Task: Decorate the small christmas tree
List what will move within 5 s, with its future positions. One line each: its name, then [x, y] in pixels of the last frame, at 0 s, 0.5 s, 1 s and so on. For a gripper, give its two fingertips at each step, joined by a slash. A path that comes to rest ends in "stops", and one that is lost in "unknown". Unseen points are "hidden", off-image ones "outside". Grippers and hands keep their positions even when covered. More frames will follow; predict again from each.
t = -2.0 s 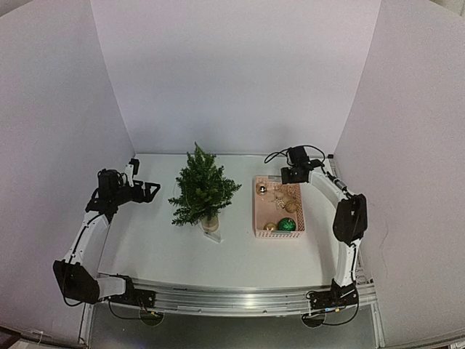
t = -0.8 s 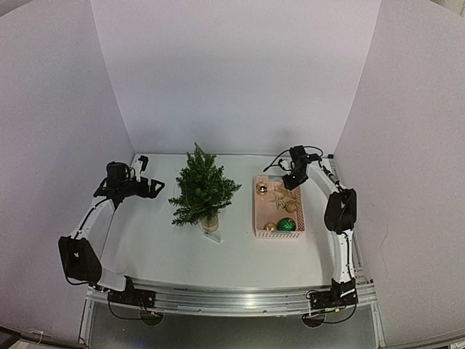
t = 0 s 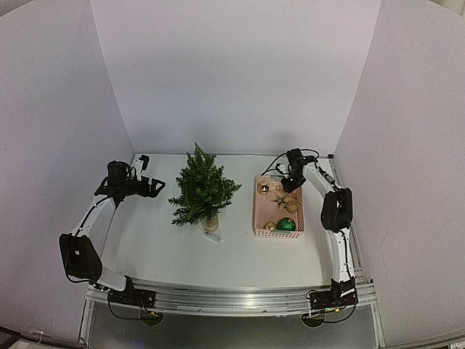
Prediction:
right gripper: [283, 189]/[289, 193] [283, 190]/[289, 193] [282, 189]/[287, 193] [277, 193]/[282, 197] [275, 195]/[280, 198] [276, 195]/[280, 198] [276, 196]/[280, 198] [277, 197]/[280, 199] [277, 198]/[280, 200] [278, 196]/[280, 198] [278, 189]/[280, 191]

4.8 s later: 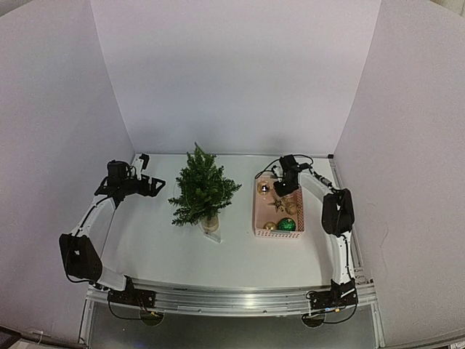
gold Merry Christmas sign: [284, 194] [283, 179] hidden hidden hidden hidden [189, 199] [187, 194] [185, 184] [186, 180] [185, 178]
left gripper: [166, 182]/[166, 185] [165, 174]/[165, 177] [164, 170]/[167, 177] [165, 171]/[171, 186] [176, 188]/[177, 207] [182, 200]/[182, 209] [181, 199]/[181, 202] [176, 190]/[176, 193] [173, 181]/[173, 183] [173, 178]/[173, 180] [173, 177]/[173, 179]
right gripper: [278, 195]/[280, 196] [277, 180]/[279, 182] [246, 181]/[248, 183] [190, 195]/[192, 197] [176, 208]/[176, 210] [174, 209]/[175, 211] [174, 207]/[181, 215] [188, 197]/[194, 210] [202, 187]/[201, 202] [200, 184]/[199, 198] [199, 181]/[199, 189]

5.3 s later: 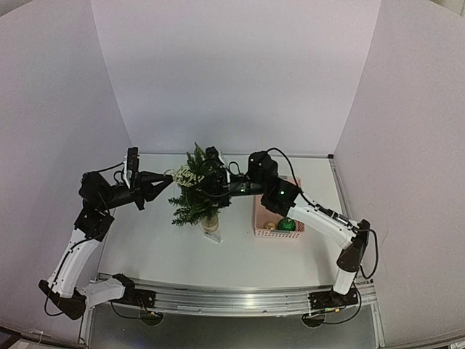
gold Merry Christmas sign: [185, 177] [195, 187] [198, 192] [199, 192] [200, 192] [199, 193] [200, 191] stops
left gripper: [173, 177]/[173, 179] [170, 179]/[176, 195] [181, 188]/[185, 203] [183, 188]/[186, 201] [184, 188]/[187, 199] [186, 193]/[187, 197] [189, 193]/[189, 195] [190, 190]/[190, 192] stops
right gripper: [197, 183]/[197, 186] [208, 196]/[208, 198] [213, 201]/[213, 203] [213, 201]/[213, 203] [213, 201]/[213, 203] [212, 200]/[212, 202] [212, 197]/[212, 200] [216, 190]/[216, 200] stops

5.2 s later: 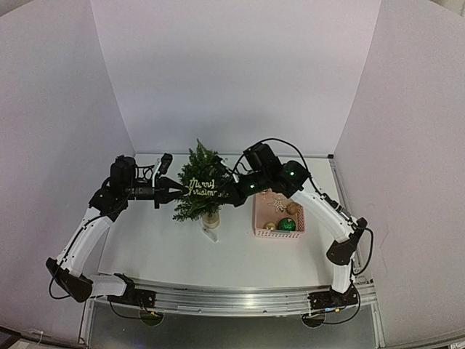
gold Merry Christmas sign: [201, 188] [191, 166] [184, 164] [182, 165] [183, 171] [186, 178] [188, 173] [192, 173] [197, 175] [200, 180] [202, 183]
small green Christmas tree: [203, 186] [203, 186] [203, 186] [201, 186] [201, 189] [202, 192] [200, 180] [197, 180] stops
left gripper: [189, 189]/[189, 191] [177, 169]/[177, 171] [170, 169]/[170, 171] [168, 170]/[168, 172] [169, 175]/[169, 177] [172, 182]/[172, 184] [176, 177]/[176, 179] [181, 177]/[181, 179] [186, 178]/[186, 180] [189, 182]/[189, 184] [190, 186]/[190, 188]
right gripper: [217, 188]/[215, 201] [212, 186]/[213, 194] [205, 198]/[209, 206] [203, 199]/[208, 206] [209, 193]/[213, 201] [223, 179]/[228, 188] [219, 173]/[222, 183] [218, 173]/[221, 183] [217, 175]/[220, 184] stops

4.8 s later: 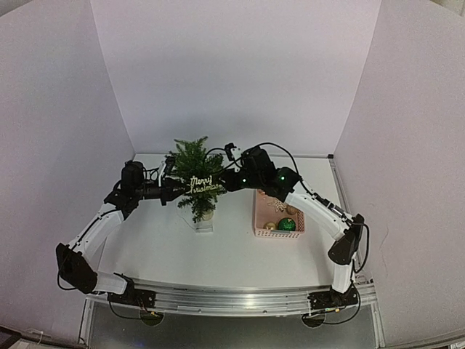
left gripper: [191, 187]/[191, 189] [189, 185]/[189, 187] [188, 184]/[188, 186] [188, 184]/[189, 190] [177, 177]/[181, 187] [153, 175]/[167, 185] [148, 175]/[164, 181] [147, 176]/[163, 179] stops
right gripper: [217, 177]/[219, 185] [215, 178]/[218, 186] [215, 179]/[217, 187] [213, 178]/[215, 185] [228, 176]/[230, 184] [272, 175]/[274, 181] [264, 183]/[265, 192] [260, 183]/[262, 191] stops

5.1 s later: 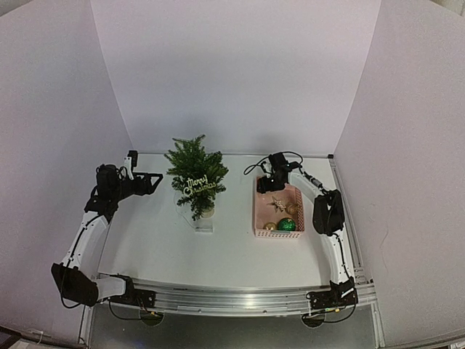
shiny gold ball ornament: hidden hidden hidden [268, 175] [238, 192] [196, 215] [187, 218] [183, 218] [182, 218] [181, 220] [180, 222]
left gripper: [147, 174]/[163, 175] [146, 173]/[162, 174] [149, 170]/[163, 176] [152, 167]/[164, 179] [167, 174]/[173, 204] [183, 199]/[180, 233] [191, 208]/[184, 237] [190, 210]/[185, 234] stops
right gripper: [257, 184]/[261, 193] [257, 186]/[261, 195] [261, 180]/[266, 188] [263, 176]/[270, 183] [234, 191]/[237, 203] [194, 210]/[190, 226] [187, 211]/[181, 228] [184, 211]/[178, 228] [183, 211]/[177, 229] [182, 213]/[176, 229] [180, 214]/[175, 230]

